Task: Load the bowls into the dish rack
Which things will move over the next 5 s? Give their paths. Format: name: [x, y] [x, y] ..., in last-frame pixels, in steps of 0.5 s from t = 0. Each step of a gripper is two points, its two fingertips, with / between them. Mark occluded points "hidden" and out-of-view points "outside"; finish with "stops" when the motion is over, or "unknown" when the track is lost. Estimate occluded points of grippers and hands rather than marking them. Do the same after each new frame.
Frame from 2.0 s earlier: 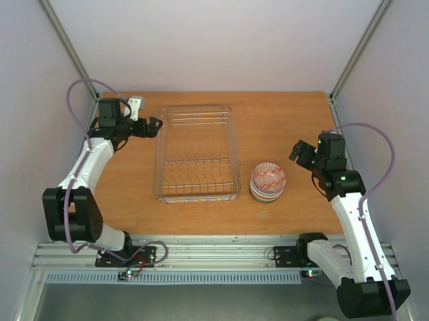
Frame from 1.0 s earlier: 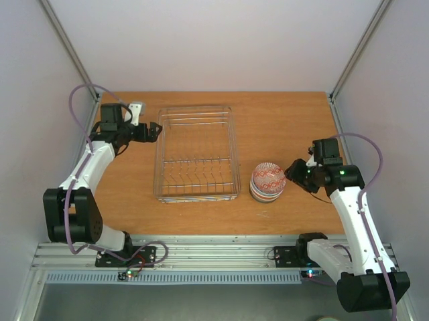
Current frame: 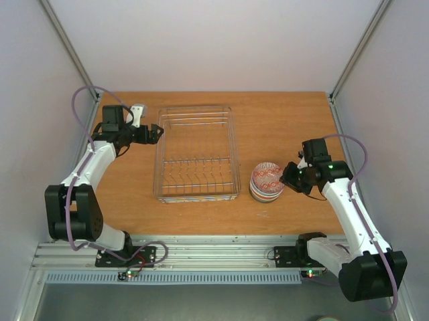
blue zigzag bowl with red patterned interior: [268, 178] [268, 178] [276, 165] [253, 153] [227, 145] [216, 145] hidden hidden hidden hidden hidden
robot's left gripper: [142, 127]/[162, 131] [142, 127]/[162, 131] [142, 127]/[162, 131] [134, 127]/[156, 130] [131, 125]/[154, 128] [124, 123]/[148, 125] [169, 130]/[184, 134] [184, 135]/[191, 136] [188, 131]/[191, 133] [190, 134]/[193, 135] [193, 140]/[193, 140]
robot's right gripper: [280, 181]/[285, 180] [284, 181]/[284, 181] [293, 167]/[293, 167] [262, 138]/[262, 138] [232, 130]/[232, 129] [221, 144]/[221, 144] [228, 136]/[228, 136] [219, 132]/[219, 132] [219, 131]/[219, 131] [214, 133]/[214, 133] [206, 133]/[208, 131]

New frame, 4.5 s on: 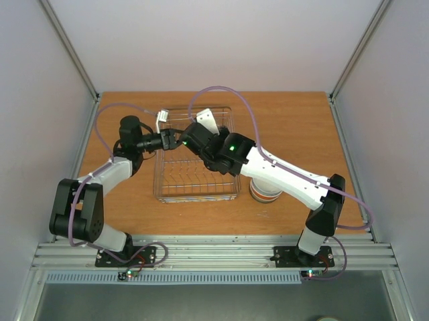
blue zigzag bowl with red patterned interior: hidden hidden [198, 137] [195, 135] [196, 129] [197, 137] [197, 138] [198, 138] [210, 136] hidden hidden
robot's left gripper: [189, 134]/[192, 135] [193, 140]/[193, 140] [196, 136]/[196, 136] [189, 132]/[189, 132] [190, 129]/[190, 129] [192, 136]/[192, 136] [192, 136]/[192, 136] [191, 135]/[191, 136] [178, 127]/[186, 130] [175, 129]/[184, 133] [175, 130]/[184, 133]
robot's right gripper: [214, 133]/[214, 132] [207, 132]/[207, 132] [214, 142]/[232, 125] [213, 147]/[231, 129] [204, 150]/[217, 131] [200, 149]/[214, 129] [195, 150]/[206, 134] [197, 148]/[206, 135] [206, 153]/[217, 137] [217, 165]/[225, 148] [217, 170]/[223, 154]

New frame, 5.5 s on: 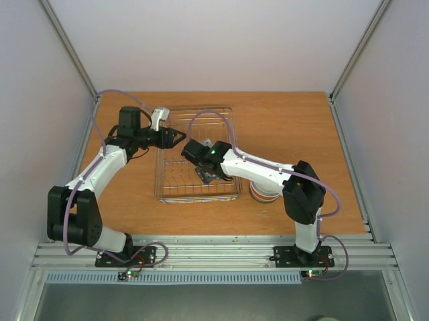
plain white bowl: [268, 181] [268, 181] [268, 181] [268, 181] [268, 180] [271, 177] [255, 159] [222, 146] [202, 139] [194, 142] [194, 144]
robot's left gripper: [177, 133]/[185, 135] [177, 133]/[185, 136] [178, 134]/[186, 137] [178, 134]/[186, 137] [178, 135]/[186, 137] [178, 135]/[186, 137] [183, 132]/[192, 135] [186, 132]/[194, 135] [186, 133]/[194, 136] [189, 142]/[189, 142] [191, 141]/[191, 141]
robot's right gripper: [214, 177]/[223, 155] [225, 158]/[242, 135] [274, 177]/[289, 169] [277, 186]/[289, 182] [280, 183]/[286, 181] [288, 179]/[288, 179] [272, 158]/[273, 157] [235, 138]/[235, 137] [214, 131]/[215, 130] [203, 132]/[205, 129] [204, 139]/[219, 124]

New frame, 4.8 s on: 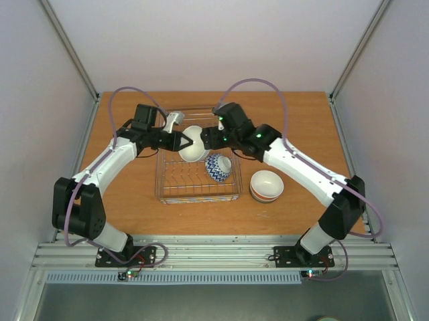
robot's left gripper: [190, 141]/[191, 142] [189, 140]/[190, 140] [186, 140]/[187, 140] [186, 139]/[187, 140] [187, 139]/[188, 139] [186, 139]/[187, 139] [185, 138]/[192, 140] [173, 131]/[185, 136] [164, 131]/[176, 134] [152, 125]/[166, 127] [152, 125]/[165, 127]
robot's right gripper: [205, 141]/[220, 125] [199, 142]/[211, 130] [195, 144]/[202, 133] [194, 155]/[202, 143] [193, 156]/[200, 143] [193, 151]/[199, 142] [195, 152]/[202, 141] [192, 158]/[202, 142] [191, 160]/[200, 142] [199, 173]/[205, 155] [193, 174]/[199, 156]

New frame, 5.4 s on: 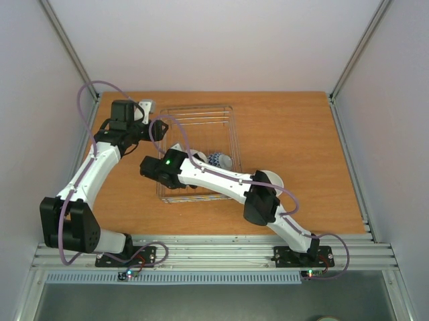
blue zigzag bowl with red patterned interior: [219, 165] [217, 162] [216, 158] [216, 157] [217, 156] [218, 154] [217, 151] [216, 150] stops
plain white bowl: [192, 164] [191, 163] [189, 160] [189, 155] [190, 150] [191, 147] [191, 145] [189, 146] stops
wire dish rack: [199, 152] [198, 150] [197, 146] [197, 145] [197, 145] [198, 142] [197, 138] stops
robot's left gripper: [154, 125]/[167, 127] [150, 123]/[163, 125] [148, 122]/[161, 124] [148, 122]/[162, 124] [145, 122]/[158, 123] [144, 122]/[158, 123] [142, 122]/[156, 123] [142, 121]/[156, 122] [143, 121]/[156, 122] stops
robot's right gripper: [192, 175]/[199, 158] [190, 174]/[195, 156] [189, 172]/[194, 156] [189, 169]/[194, 152] [191, 163]/[197, 147] [192, 159]/[197, 143] [191, 156]/[196, 140] [189, 155]/[195, 134] [188, 156]/[193, 134] [176, 163]/[183, 140] [195, 156]/[207, 134]

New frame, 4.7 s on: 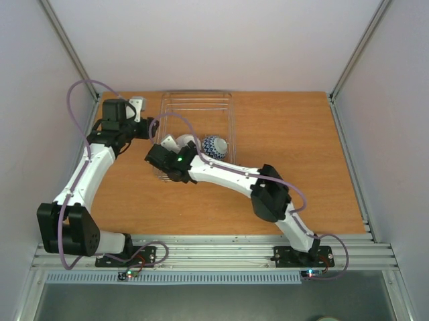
orange bowl with white interior: hidden [267, 185] [267, 185] [267, 185] [266, 185] [265, 185] [250, 151] [215, 134] [197, 134] [198, 141] [192, 143]
robot's left gripper: [144, 121]/[158, 123] [150, 124]/[162, 126] [153, 127]/[165, 129] [157, 129]/[169, 131] [157, 129]/[169, 131] [158, 129]/[170, 131] [175, 131]/[188, 136] [179, 129]/[193, 135] [185, 133]/[189, 135] [189, 136]/[189, 136] [185, 138]/[185, 139]
robot's right gripper: [181, 166]/[187, 143] [230, 154]/[244, 140] [276, 183]/[289, 177] [277, 196]/[287, 192] [276, 193]/[281, 192] [280, 189]/[281, 189] [271, 151]/[272, 150] [230, 131]/[231, 131] [211, 130]/[212, 129] [205, 140]/[218, 125] [206, 152]/[218, 137]

